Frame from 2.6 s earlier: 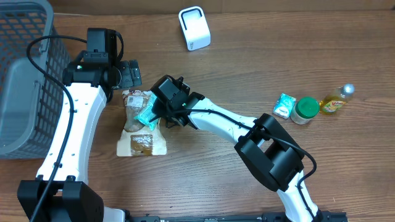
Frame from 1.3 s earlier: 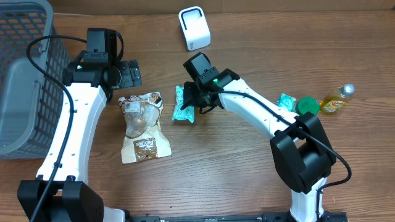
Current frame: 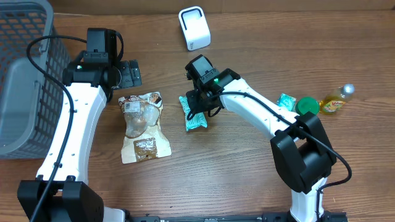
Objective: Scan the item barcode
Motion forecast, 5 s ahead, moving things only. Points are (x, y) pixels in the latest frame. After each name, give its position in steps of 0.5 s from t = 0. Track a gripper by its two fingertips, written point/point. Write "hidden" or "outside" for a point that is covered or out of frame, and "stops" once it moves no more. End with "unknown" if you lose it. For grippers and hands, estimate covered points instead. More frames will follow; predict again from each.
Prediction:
robot's right gripper: (197, 106)/(197, 106) (197, 104)/(197, 104) (196, 104)/(198, 104) (187, 102)/(209, 103) (193, 96)/(204, 96) (188, 117)/(197, 116) (183, 110)/(194, 108) (205, 108)/(215, 105) (223, 108)/(227, 108) (195, 122)/(200, 121) (183, 120)/(190, 118)

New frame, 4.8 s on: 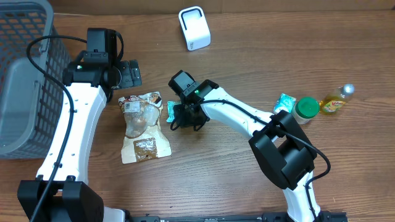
robot's right gripper: (182, 123)/(187, 122) (182, 99)/(190, 97) (182, 85)/(189, 83) (196, 94)/(203, 92) (192, 85)/(200, 84) (195, 93)/(204, 92) (199, 108)/(209, 107) (207, 123)/(216, 122) (193, 109)/(198, 108) (186, 116)/(189, 115) (184, 124)/(186, 124)

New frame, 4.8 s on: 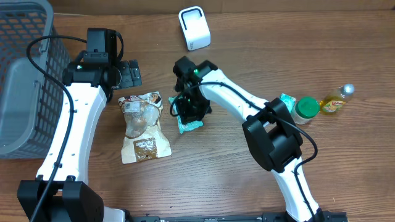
robot's right gripper: (185, 123)/(187, 122) (182, 121)/(184, 120) (182, 122)/(183, 122) (181, 122)/(182, 121) (177, 114)/(178, 113) (177, 117)/(178, 116) (178, 119)/(180, 119) (179, 127)/(180, 127) (181, 120)/(183, 119) (191, 113)/(193, 113) (191, 118)/(194, 118)

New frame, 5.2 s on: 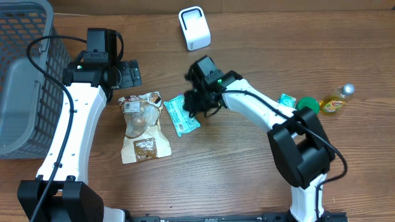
teal snack packet: (181, 115) (181, 115) (182, 114) (181, 114) (181, 116) (181, 116) (183, 114) (185, 111) (188, 108) (191, 111) (195, 115)
robot's right gripper: (185, 106)/(188, 106) (175, 95)/(178, 95) (183, 101)/(187, 100) (184, 101)/(190, 99) (182, 101)/(193, 99) (172, 102)/(188, 98) (177, 110)/(194, 106) (183, 110)/(199, 107) (190, 106)/(208, 105) (208, 106)/(227, 110) (196, 126)/(216, 126)

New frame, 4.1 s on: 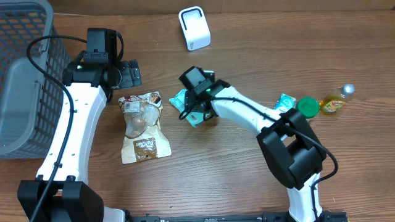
teal snack packet: (188, 108) (192, 112) (195, 116) (197, 118) (197, 118) (197, 118) (197, 117) (211, 107) (221, 102) (219, 107) (218, 107)
robot's right gripper: (193, 104)/(212, 104) (209, 111)/(228, 115) (196, 130)/(217, 129) (196, 109)/(221, 107) (196, 109)/(212, 108) (199, 112)/(208, 112) (200, 112)/(204, 112) (219, 96)/(219, 96) (227, 97)/(227, 97) (225, 100)/(225, 100) (225, 100)/(225, 100)

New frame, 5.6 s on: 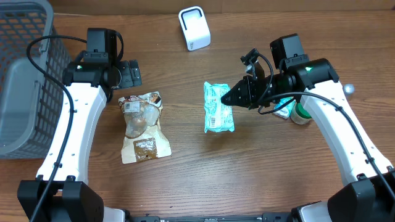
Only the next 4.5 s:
teal snack packet: (218, 107) (218, 106) (215, 92) (218, 42) (214, 8) hidden hidden (191, 1) (191, 6) (191, 13)
robot's right gripper: (225, 100)/(225, 100) (224, 99)/(225, 99) (218, 90)/(218, 90) (231, 32)/(231, 32) outside (203, 0)/(203, 0) (202, 5)/(202, 5) (200, 9)/(200, 9) (194, 10)/(194, 9) (193, 16)/(193, 16)

